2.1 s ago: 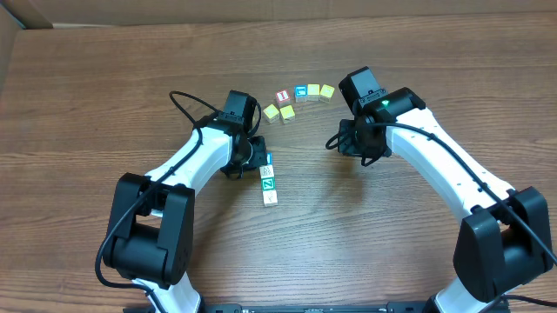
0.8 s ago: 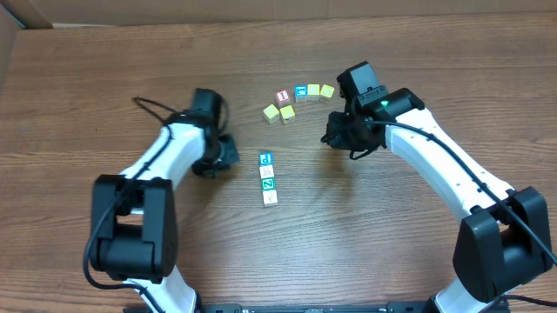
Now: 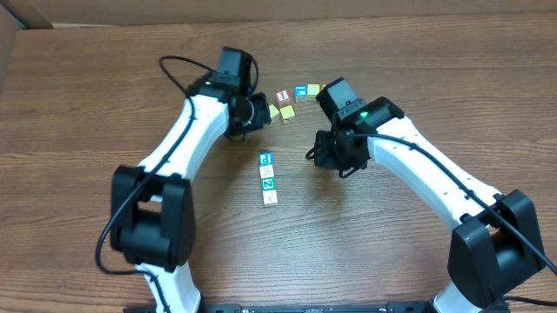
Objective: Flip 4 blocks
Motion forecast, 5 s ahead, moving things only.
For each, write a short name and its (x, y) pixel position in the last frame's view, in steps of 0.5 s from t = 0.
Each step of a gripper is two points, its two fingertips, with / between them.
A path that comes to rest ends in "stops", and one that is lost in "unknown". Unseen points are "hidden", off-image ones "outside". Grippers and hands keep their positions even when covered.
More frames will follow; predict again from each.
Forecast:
robot's left gripper: (261, 122)/(261, 122) (263, 141)/(263, 141) (261, 146)/(261, 146) (261, 146)/(261, 146) (260, 149)/(260, 149) (262, 152)/(262, 152) (264, 153)/(264, 153) (243, 133)/(244, 133) (194, 137)/(228, 118) stops
robot's right gripper: (326, 166)/(326, 166) (293, 210)/(293, 210) (282, 215)/(282, 215) (280, 219)/(280, 219) (277, 220)/(277, 220) (274, 216)/(274, 216) (275, 213)/(275, 213) (286, 214)/(286, 214) (334, 151)/(371, 161) (360, 140)/(397, 154) (360, 140)/(397, 154)

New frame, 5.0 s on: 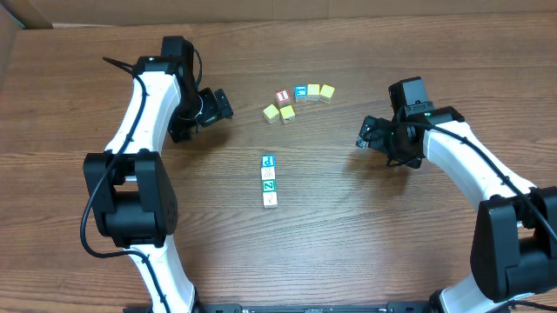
robot's left gripper: (194, 137)/(228, 118) (194, 137)/(228, 118) (194, 137)/(228, 118) (194, 137)/(228, 118) (194, 137)/(228, 118) (194, 137)/(228, 118) (194, 137)/(228, 118) (194, 137)/(228, 118) (194, 137)/(228, 118) (161, 100)/(204, 76) (107, 139)/(162, 119)
robot's right gripper: (360, 140)/(397, 154) (390, 101)/(431, 115) (484, 151)/(529, 162) (486, 167)/(531, 167) (450, 167)/(497, 162) (412, 175)/(458, 170) (406, 180)/(453, 172) stops

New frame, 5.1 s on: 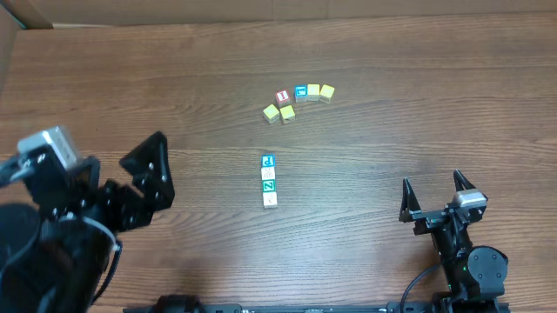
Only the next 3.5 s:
robot's left gripper: (102, 158)/(157, 137) (93, 229)/(147, 210) (74, 197)/(130, 203) (122, 172)/(168, 174) (154, 177)/(195, 171) (171, 183)/(216, 184) stops

